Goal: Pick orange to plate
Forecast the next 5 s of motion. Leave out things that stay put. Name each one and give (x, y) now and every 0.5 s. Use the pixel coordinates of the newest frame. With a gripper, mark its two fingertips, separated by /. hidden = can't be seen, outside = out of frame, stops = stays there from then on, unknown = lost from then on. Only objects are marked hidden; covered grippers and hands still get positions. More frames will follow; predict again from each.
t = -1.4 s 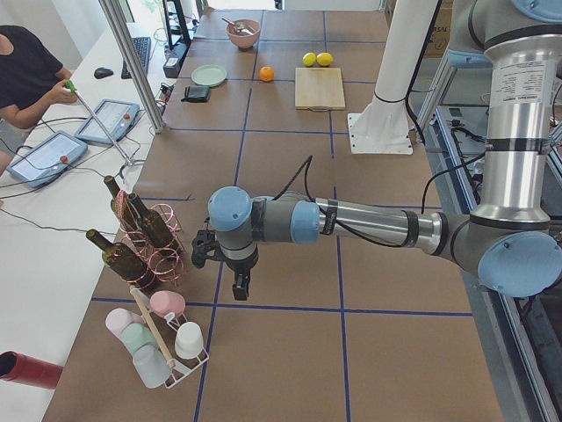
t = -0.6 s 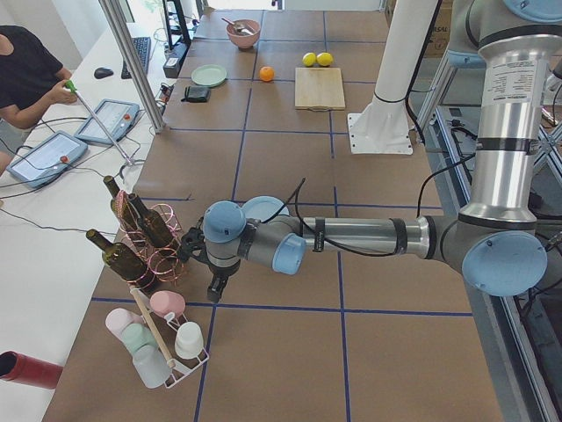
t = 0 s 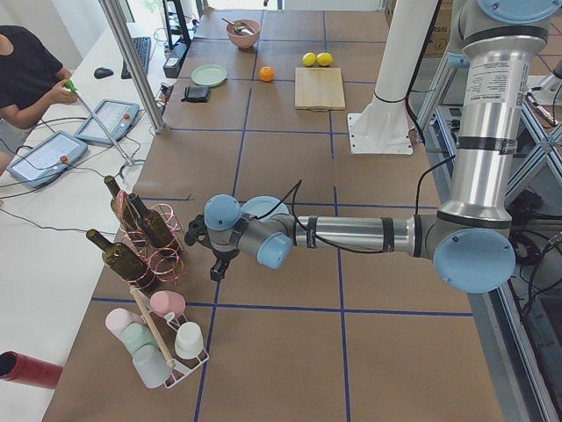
light blue plate: (264, 216) (264, 216) (264, 216) (264, 216) (264, 216) (263, 214) (262, 211) (260, 203) (257, 174) (253, 144) (253, 126)
robot's left gripper: (222, 276)/(235, 251) (241, 255)/(247, 230) (254, 247)/(257, 226) (260, 243)/(261, 228) (261, 241)/(262, 231) (262, 241)/(263, 232) (263, 237)/(263, 237) (254, 225)/(254, 225) (232, 183)/(232, 183) (244, 149)/(244, 149) (262, 139)/(261, 138)
robot's right gripper: (265, 5)/(266, 0) (264, 10)/(265, 5) (262, 10)/(264, 6) (262, 10)/(264, 5) (262, 10)/(264, 6) (262, 10)/(264, 6) (262, 10)/(264, 6) (262, 10)/(264, 5) (261, 14)/(262, 9) (255, 31)/(259, 25) (254, 48)/(259, 41)

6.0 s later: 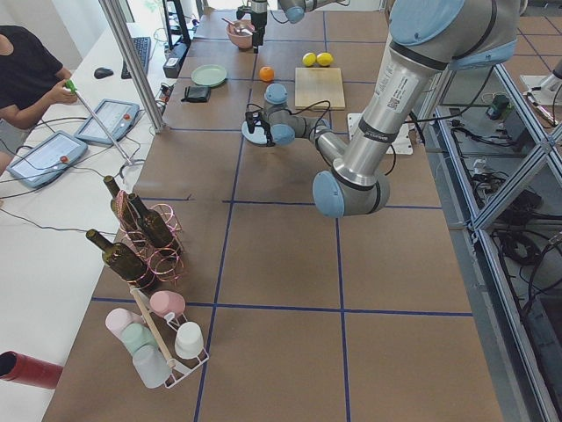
orange: (266, 74) (266, 74) (266, 74) (266, 74) (266, 74) (266, 74) (266, 74) (265, 75) (261, 83) (257, 90) (254, 98)
robot's left gripper: (268, 144)/(266, 135) (256, 140)/(255, 122) (238, 136)/(237, 116) (236, 138)/(236, 118) (236, 139)/(235, 118) (236, 139)/(235, 118) (235, 139)/(234, 119) (231, 139)/(231, 118) (226, 157)/(230, 138) (214, 181)/(221, 163) (196, 205)/(209, 186)
robot's right gripper: (256, 52)/(260, 45) (259, 60)/(262, 51) (259, 70)/(262, 61) (260, 73)/(263, 64) (262, 76)/(265, 66) (264, 77)/(266, 67) (265, 78)/(267, 68) (264, 76)/(266, 68) (260, 71)/(262, 65) (254, 77)/(258, 72) (251, 101)/(255, 95)

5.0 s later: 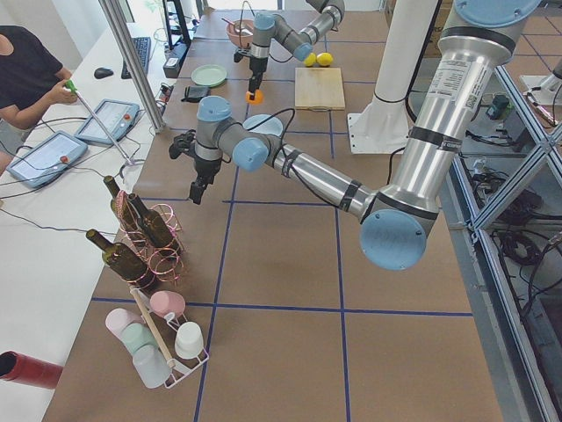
orange: (254, 97) (257, 108) (261, 119) (263, 128) stops
robot's left gripper: (197, 203)/(209, 184) (194, 224)/(207, 204) (200, 235)/(212, 213) (208, 252)/(221, 230) (213, 275)/(228, 251) (236, 304)/(248, 274) (243, 310)/(253, 278) stops
robot's right gripper: (251, 100)/(255, 94) (258, 122)/(262, 115) (259, 130)/(262, 121) (255, 125)/(258, 114) (255, 97)/(255, 86) (254, 61)/(252, 53) (258, 31)/(255, 24) (271, 14)/(268, 7) (277, 8)/(275, 2) (275, 1)/outside (275, 1)/outside

